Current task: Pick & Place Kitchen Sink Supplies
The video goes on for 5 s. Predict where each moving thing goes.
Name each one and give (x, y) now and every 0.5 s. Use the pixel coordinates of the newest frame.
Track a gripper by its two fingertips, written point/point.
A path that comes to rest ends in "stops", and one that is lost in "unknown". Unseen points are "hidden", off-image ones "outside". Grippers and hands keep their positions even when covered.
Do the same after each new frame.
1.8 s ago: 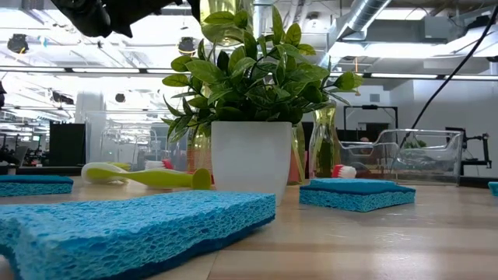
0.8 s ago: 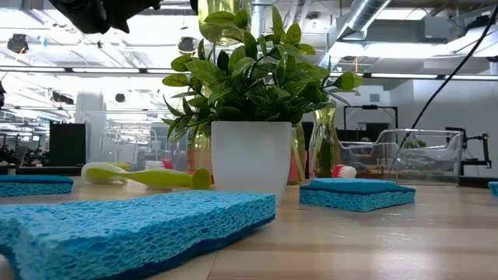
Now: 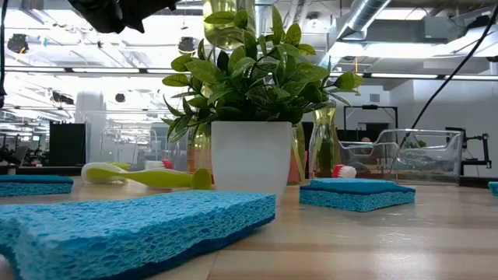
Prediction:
yellow-green soap bottle: (227, 8) (225, 7) (226, 7) (226, 7) (225, 7) (225, 7) (224, 7) (217, 6) (207, 4) (192, 5) (182, 16)

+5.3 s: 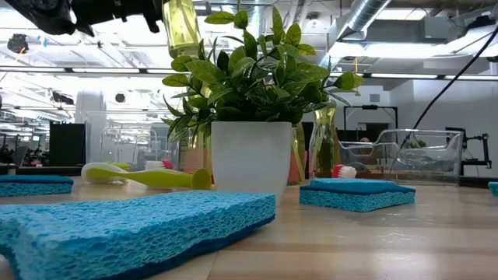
yellow-green soap bottle: (180, 20) (175, 31) (170, 42) (169, 61) (170, 77) (175, 96) (178, 113) (179, 117) (179, 119) (180, 121) (181, 127)
robot's left gripper: outside (181, 8)/outside (172, 29)/(179, 20) (174, 62)/(182, 56) (175, 65)/(183, 60) (184, 87)/(192, 83) (187, 104)/(196, 101) (190, 105)/(199, 102) (190, 109)/(199, 105) (190, 109)/(199, 105) (189, 115)/(198, 112)
robot's right gripper: outside outside outside outside outside/(375, 1) outside/(388, 10) outside/(390, 11) stops

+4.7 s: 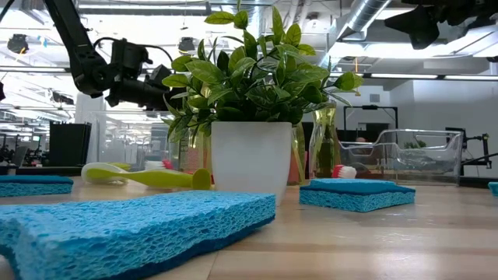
yellow-green soap bottle: (181, 122) (181, 131) stops
robot's left gripper: (190, 110)/(199, 106) (189, 116)/(199, 113) (187, 116)/(200, 112) (186, 114)/(201, 110) (177, 103)/(193, 100) (171, 80)/(186, 76) (189, 59)/(197, 51) (187, 32)/(188, 20) (198, 64)/(202, 53) (210, 76)/(216, 67) (216, 80)/(225, 71)

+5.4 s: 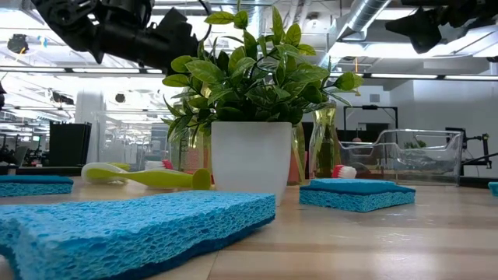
yellow-green soap bottle: (205, 131) (205, 131) (205, 131) (205, 131) (205, 131) (205, 131) (205, 131) (202, 118) (193, 72) (174, 62) (155, 53)
robot's left gripper: (217, 78)/(225, 68) (217, 77)/(226, 68) (215, 73)/(223, 63) (216, 73)/(221, 66) (216, 73)/(220, 68) (217, 73)/(220, 69) (217, 72)/(220, 68) (214, 59)/(217, 55) (201, 20)/(202, 12) outside outside

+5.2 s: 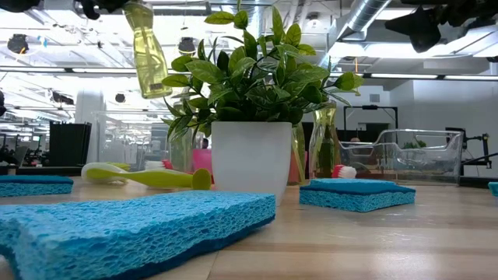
yellow-green soap bottle: (147, 49) (139, 57) (135, 76) (141, 101) (144, 125) (146, 133) stops
robot's left gripper: outside (131, 8)/(138, 5) (137, 35)/(144, 34) (142, 61)/(149, 61) (149, 90)/(156, 90) (154, 100)/(160, 100) (150, 98)/(163, 98) (151, 98)/(170, 97) (147, 76)/(167, 73) (174, 49)/(188, 39) (201, 31)/(189, 4)
robot's right gripper: outside/(391, 16) outside/(391, 16) outside/(391, 18) outside/(391, 18) outside/(391, 18) outside/(391, 18) outside/(391, 18) outside/(391, 18) outside/(391, 18) outside/(391, 19) (401, 7)/(386, 30)

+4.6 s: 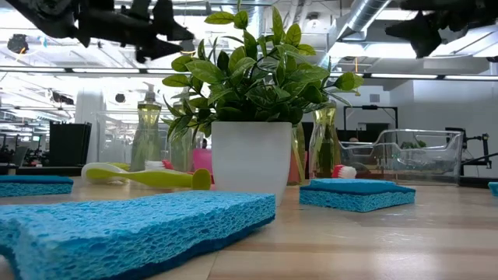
robot's left gripper: (185, 49)/(195, 37) (199, 25)/outside (199, 17)/outside (208, 23)/outside (207, 26)/(206, 2) stops
robot's right gripper: outside/(391, 24) (397, 11)/(382, 33) (347, 13)/(340, 32) (320, 3)/(323, 20) (319, 10)/(322, 24) (312, 21)/(317, 32) (297, 37)/(304, 45) (292, 46)/(302, 54) (276, 51)/(286, 59) (269, 62)/(277, 67) (272, 61)/(276, 64)

